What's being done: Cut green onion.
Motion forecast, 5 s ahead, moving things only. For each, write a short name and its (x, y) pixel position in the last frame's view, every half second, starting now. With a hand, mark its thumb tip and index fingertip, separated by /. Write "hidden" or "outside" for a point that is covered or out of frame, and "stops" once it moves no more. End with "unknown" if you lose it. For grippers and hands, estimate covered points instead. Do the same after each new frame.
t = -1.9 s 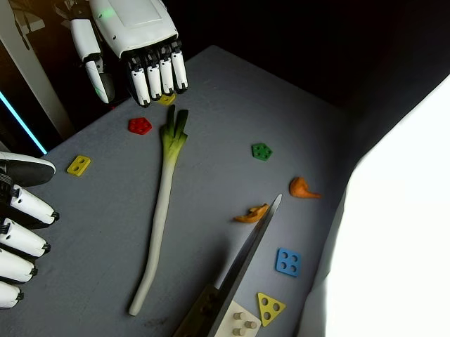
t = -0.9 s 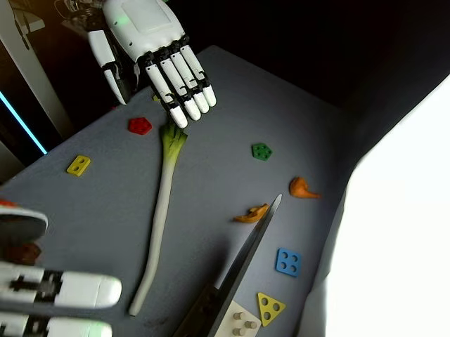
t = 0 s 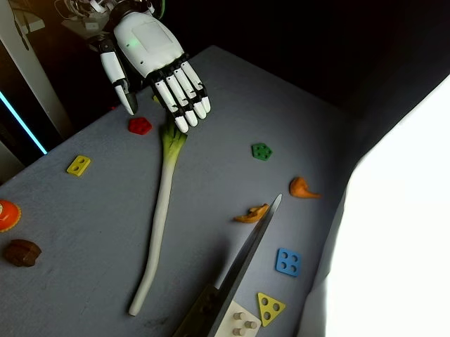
kitchen knife with orange handle: (226, 296) (226, 296) (226, 296) (226, 296) (226, 296) (226, 296) (222, 298) (219, 299) (221, 297) (224, 295) (213, 286)
right robot hand: (133, 114)/(185, 132) (130, 118)/(181, 133) (130, 119)/(179, 133) (129, 123)/(176, 137) (127, 127)/(172, 142) (124, 132)/(168, 147) (124, 134)/(169, 148) (122, 136)/(169, 148) (122, 140)/(168, 152) (122, 144)/(167, 157) (123, 146)/(168, 159)

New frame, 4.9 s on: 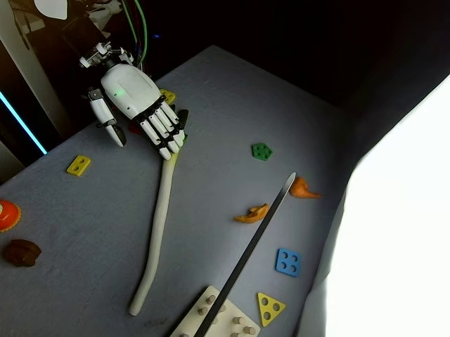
kitchen knife with orange handle: (224, 292) (169, 261) (145, 211) (142, 222) (144, 229) (139, 230) (136, 232) (127, 245) (114, 261) (122, 261) (144, 281)
left robot hand: outside (88, 336)/(137, 336) (73, 277)/(127, 288) (77, 283)/(123, 296) (83, 286)/(125, 301) (79, 286)/(122, 301) (81, 281)/(121, 295) (64, 301)/(105, 314) (39, 331)/(81, 336) (41, 336)/(84, 336) outside

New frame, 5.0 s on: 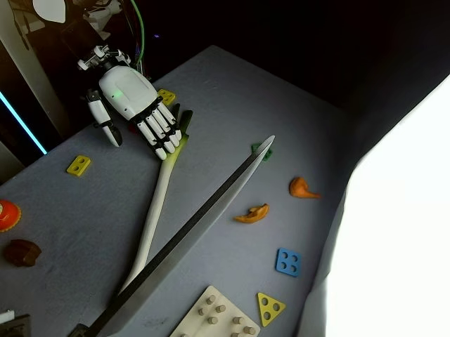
kitchen knife with orange handle: (144, 281) (204, 289) (212, 291) (219, 293) (217, 294) (220, 296) (216, 298) (220, 299) (225, 301) stops
right robot hand: (118, 147)/(165, 159) (120, 146)/(165, 159) (124, 146)/(170, 158) (129, 146)/(175, 157) (133, 144)/(183, 156) (141, 139)/(192, 155) (144, 136)/(197, 153) (145, 131)/(200, 148) (146, 128)/(202, 146) (142, 127)/(197, 146) (136, 127)/(190, 146)

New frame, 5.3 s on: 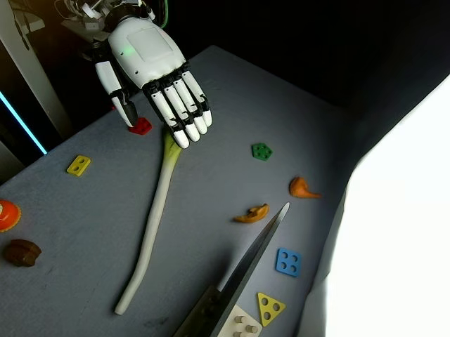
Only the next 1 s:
right robot hand: (132, 127)/(186, 147) (127, 126)/(180, 147) (119, 126)/(173, 148)

